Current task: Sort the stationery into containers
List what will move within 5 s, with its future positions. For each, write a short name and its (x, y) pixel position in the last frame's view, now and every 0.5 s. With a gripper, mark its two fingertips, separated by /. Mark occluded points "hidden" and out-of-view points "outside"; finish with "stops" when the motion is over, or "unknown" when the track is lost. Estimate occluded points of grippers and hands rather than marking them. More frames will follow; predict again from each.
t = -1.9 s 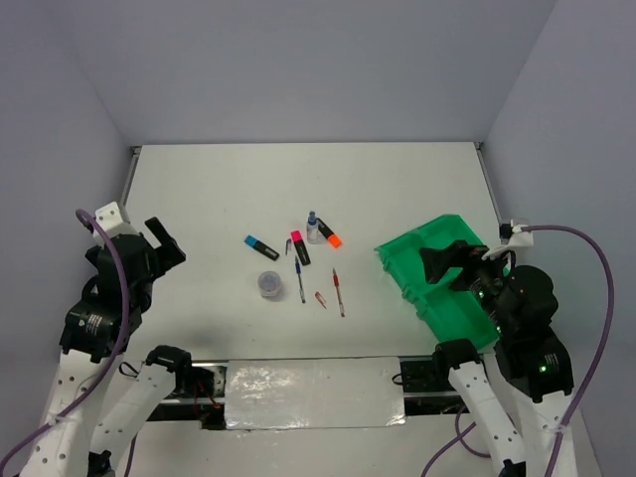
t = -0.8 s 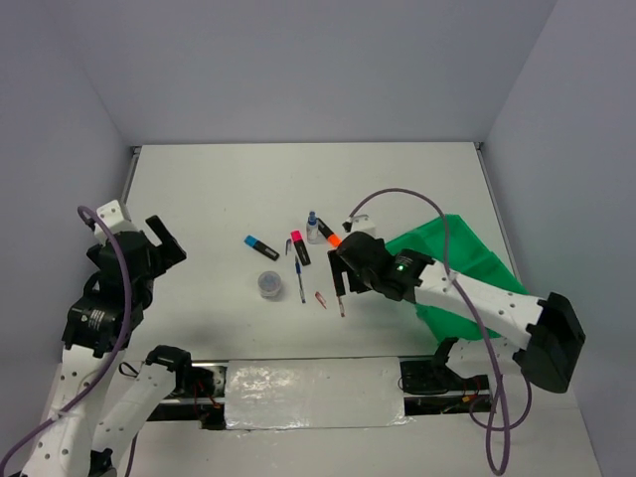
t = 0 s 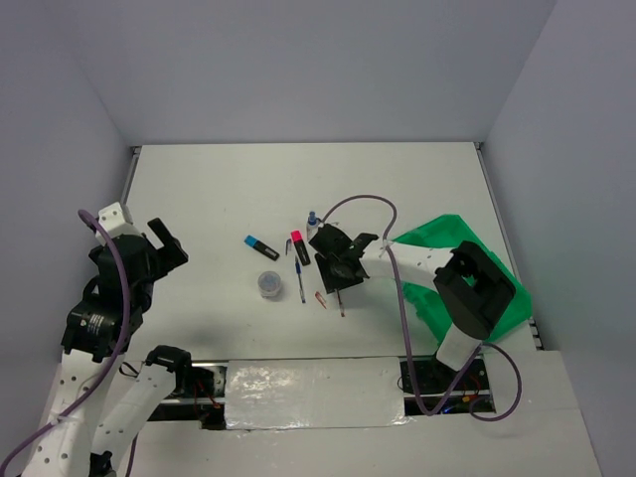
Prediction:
red pen: (338, 292) (342, 291) (349, 297) (385, 273) (415, 275) (421, 276) (415, 277) (413, 278) (412, 278) (408, 276) (405, 275)
robot's left gripper: (139, 257)/(176, 240) (140, 257)/(177, 240) (144, 256)/(181, 240) (251, 271)/(285, 263) (305, 291)/(334, 280) (307, 299)/(330, 287) (306, 302)/(328, 289) (310, 303)/(327, 293) (314, 301)/(318, 299) (314, 300)/(318, 298) (308, 297)/(312, 296)
robot's right gripper: (331, 289)/(346, 284) (338, 291)/(341, 290) (348, 294)/(348, 294) (383, 265)/(383, 265) (417, 269)/(417, 269) (419, 271)/(419, 271) (414, 272)/(414, 272) (412, 272)/(412, 272) (411, 273)/(411, 273) (409, 273)/(409, 273) (406, 271)/(406, 271)

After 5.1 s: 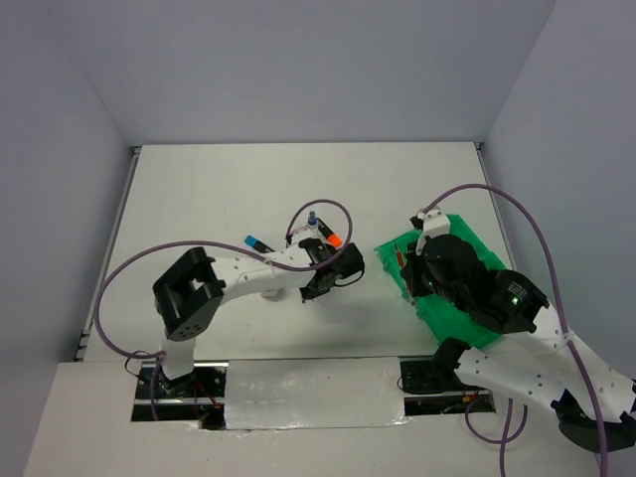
red pen: (404, 274) (351, 285) (316, 282) (312, 273) (310, 271) (310, 270) (310, 268) (311, 265) (312, 261) (311, 257) (312, 253)
red pen cap: hidden hidden (299, 222) (302, 226) (301, 227) (303, 229) (303, 230) (307, 233) (309, 231) (307, 228) (307, 224)
robot's left gripper: (307, 290)/(312, 288) (302, 224)/(307, 222) (297, 221)/(302, 220) (300, 225)/(305, 225) (299, 226)/(303, 226) (301, 227)/(306, 227) (301, 228)/(305, 228) (305, 230)/(310, 231) (308, 229)/(312, 230) (297, 227)/(316, 232) (314, 237)/(321, 239)
robot's right gripper: (404, 270)/(404, 270) (350, 283)/(350, 283) (316, 280)/(316, 280) (312, 269)/(312, 269) (309, 268)/(309, 268) (309, 268)/(309, 268) (309, 266)/(309, 266) (309, 262)/(309, 262) (312, 256)/(312, 256) (310, 254)/(310, 254) (311, 250)/(311, 250)

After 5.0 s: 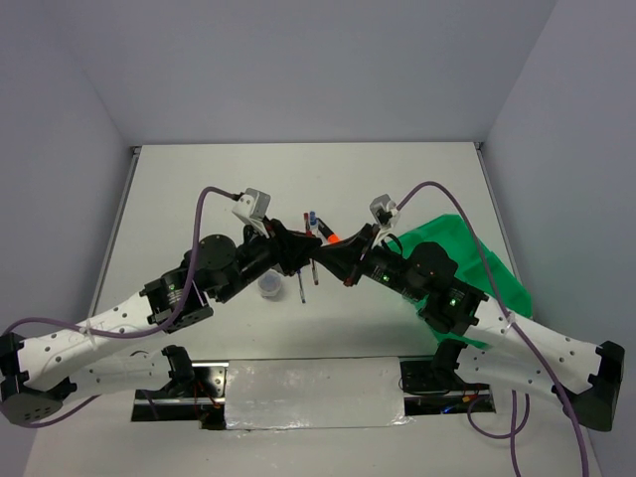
red pen: (312, 253) (310, 254) (313, 261) (313, 260) (317, 259) (317, 258) (315, 257) (319, 251) (316, 239) (315, 236) (376, 250)
red pen cap: (307, 224) (304, 225) (308, 231) (308, 233) (311, 232) (311, 230) (311, 229) (313, 221) (307, 210) (306, 208) (375, 226)
robot's left gripper: (314, 237)/(321, 239) (315, 239)/(318, 241) (319, 246)/(321, 248) (307, 234)/(331, 254) (291, 219)/(320, 234) (300, 217)/(324, 228) (313, 221)/(317, 223) (319, 218)/(322, 220) (317, 208)/(319, 209) (292, 216)/(320, 222) (201, 220)/(236, 213)
robot's right gripper: (311, 250)/(311, 250) (305, 262)/(312, 251) (298, 269)/(303, 259) (300, 264)/(301, 263) (305, 263)/(305, 262) (305, 259)/(306, 258) (303, 260)/(304, 259) (307, 253)/(308, 252) (305, 238)/(306, 237) (303, 238)/(304, 237) (379, 245)/(380, 245)

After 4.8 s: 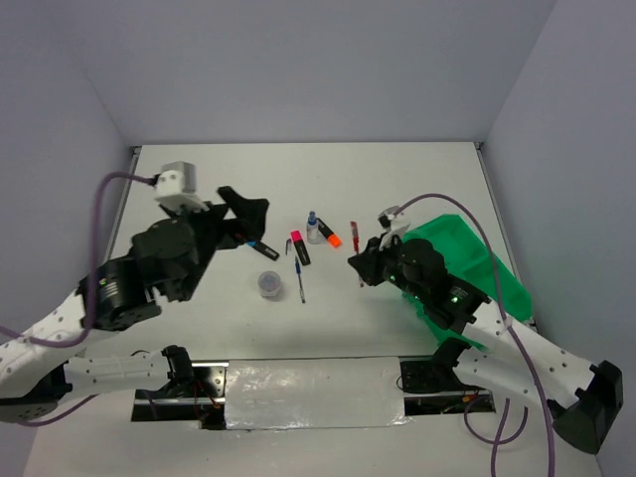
red pen: (358, 257) (414, 234) hidden hidden (422, 290) hidden hidden hidden hidden hidden hidden
red pen cap: (355, 233) (417, 212) hidden hidden hidden hidden hidden hidden hidden hidden hidden
blue pen: (299, 279) (299, 279) (299, 279) (299, 279) (299, 279) (299, 279) (299, 279) (301, 279) (307, 284) (341, 287) (356, 292)
robot's left gripper: (228, 205)/(266, 200) (217, 245)/(254, 243) (244, 256)/(280, 262) (241, 252)/(278, 254) (232, 250)/(268, 243) (229, 246)/(264, 236) (189, 242)/(224, 226) (186, 242)/(222, 228) (185, 244)/(222, 230) (234, 241)/(266, 236) (265, 240)/(286, 241)
robot's right gripper: (349, 258)/(351, 258) (412, 242)/(413, 242) (420, 250)/(421, 250) (417, 250)/(424, 251) (388, 233)/(411, 233) (311, 261)/(333, 256) (289, 274)/(304, 270) (297, 277)/(302, 276) (305, 281)/(305, 281) (339, 281)/(339, 281) (358, 286)/(358, 286)

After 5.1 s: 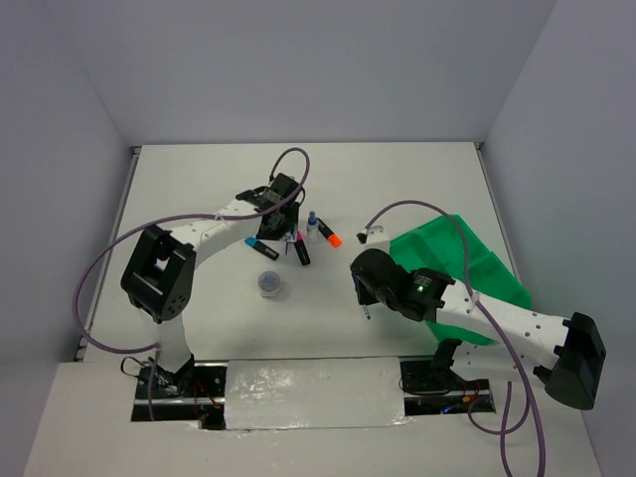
blue pen: (360, 293) (362, 293) (362, 294) (354, 293) (338, 290) (319, 283) (313, 280) (310, 276) (308, 274) (308, 269) (309, 263)
blue pen cap: (287, 246) (287, 246) (285, 246) (282, 246) (286, 231) (293, 225) (295, 224) (296, 225) (297, 226) stops
robot's left gripper: (269, 238)/(289, 239) (275, 243)/(292, 245) (278, 244)/(290, 245) (282, 244)/(282, 244) (280, 234)/(280, 234) (301, 226)/(301, 226) (297, 225)/(297, 225) (295, 224)/(295, 224) (297, 226)/(297, 226) stops
robot's right gripper: (359, 287)/(359, 287) (359, 287)/(359, 287) (359, 288)/(359, 288) (353, 288)/(353, 288) (336, 294)/(336, 294) (310, 279)/(310, 279) (305, 274)/(305, 274) (310, 271)/(310, 271) (307, 269)/(307, 269) (307, 264)/(307, 264) (309, 258)/(309, 258)

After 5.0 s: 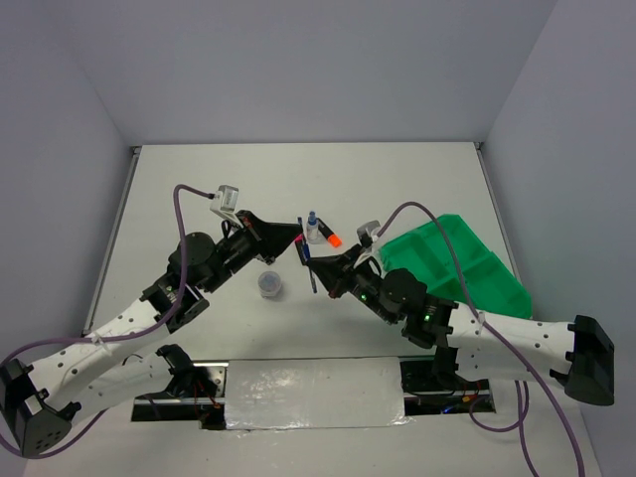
blue pen: (309, 263) (306, 256) (306, 249) (307, 245) (309, 240) (311, 239) (310, 241) (312, 244) (315, 245) (317, 247) (316, 251)
blue pen cap: (301, 228) (300, 225) (301, 222) (303, 221) (306, 217) (311, 215) (308, 216) (308, 218) (311, 220) hidden hidden
robot's left gripper: (300, 227)/(300, 227) (300, 224)/(300, 224) (300, 222)/(300, 222) (303, 222)/(303, 222) (304, 220)/(312, 225) (310, 224)/(314, 226) (314, 228)/(317, 230) (317, 234)/(318, 235) (313, 234)/(319, 239) (293, 217)/(317, 236) (302, 202)/(322, 213)
robot's right gripper: (309, 258)/(309, 258) (306, 251)/(306, 251) (306, 244)/(306, 244) (308, 240)/(308, 240) (309, 236)/(309, 236) (311, 235)/(311, 235) (311, 237)/(311, 237) (297, 253)/(308, 240) (298, 251)/(299, 250) (304, 246)/(305, 245) (302, 255)/(303, 254)

